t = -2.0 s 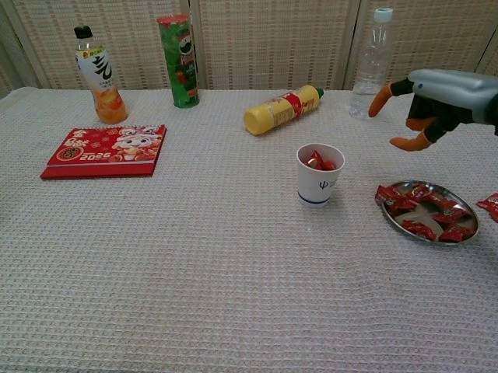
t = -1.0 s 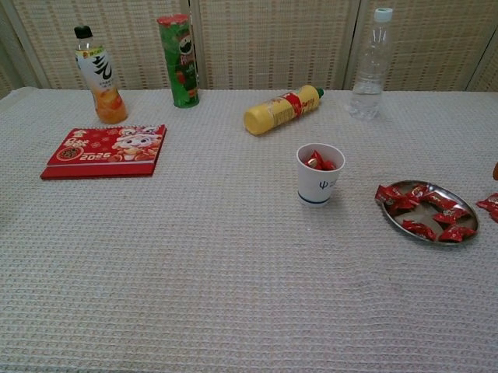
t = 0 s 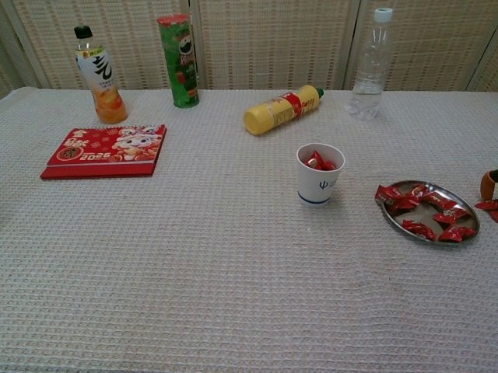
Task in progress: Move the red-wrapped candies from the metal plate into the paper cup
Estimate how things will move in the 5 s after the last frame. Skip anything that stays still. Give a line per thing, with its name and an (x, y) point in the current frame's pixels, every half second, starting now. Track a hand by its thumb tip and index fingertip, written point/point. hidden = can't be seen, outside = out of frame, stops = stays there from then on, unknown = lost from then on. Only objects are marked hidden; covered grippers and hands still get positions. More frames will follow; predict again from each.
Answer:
red-wrapped candy: (492, 208) (496, 212) hidden hidden (465, 167) (372, 138) (324, 148) (311, 156) stops
five-fingered robot hand: (496, 217)/(487, 200) (496, 217)/(494, 206) (496, 218)/(496, 210) (496, 213)/(496, 204) (459, 182)/(454, 169) (368, 153)/(363, 140) (327, 157)/(314, 141) (329, 150)/(311, 129) (390, 165)/(369, 143) (403, 193)/(384, 173) (398, 206)/(382, 188)

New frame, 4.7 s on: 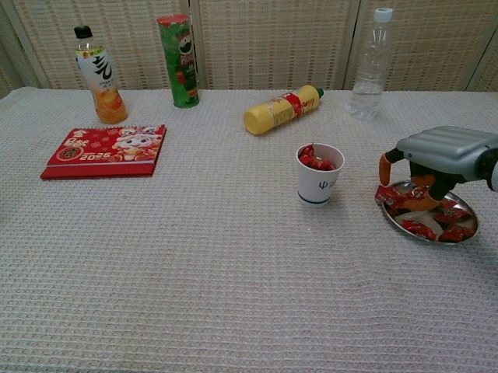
red-wrapped candy: (389, 195) (389, 195) (391, 196) (394, 197) (375, 165) (326, 148) (325, 153) stops
five-fingered robot hand: (403, 204)/(384, 185) (395, 206)/(381, 189) (392, 207)/(382, 193) (392, 207)/(387, 195) (376, 174)/(369, 158) (328, 156)/(322, 141) (331, 153)/(315, 127) (362, 153)/(336, 115) (401, 177)/(376, 147) (414, 208)/(391, 185) (409, 216)/(391, 195)

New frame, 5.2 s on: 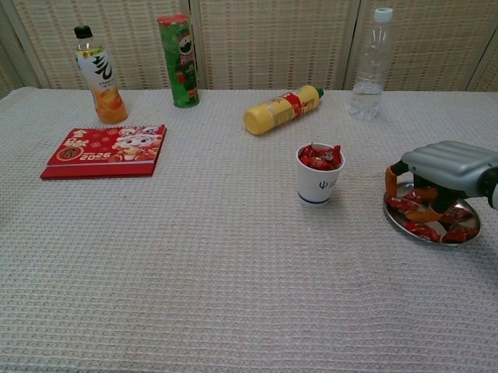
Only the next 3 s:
red-wrapped candy: (402, 204) (402, 206) (402, 202) (373, 160) (328, 145) (321, 152) (321, 152)
five-fingered robot hand: (406, 215)/(391, 197) (407, 216)/(395, 199) (407, 211)/(398, 195) (375, 169)/(369, 153) (333, 155)/(325, 138) (328, 147)/(307, 121) (383, 121)/(358, 73)

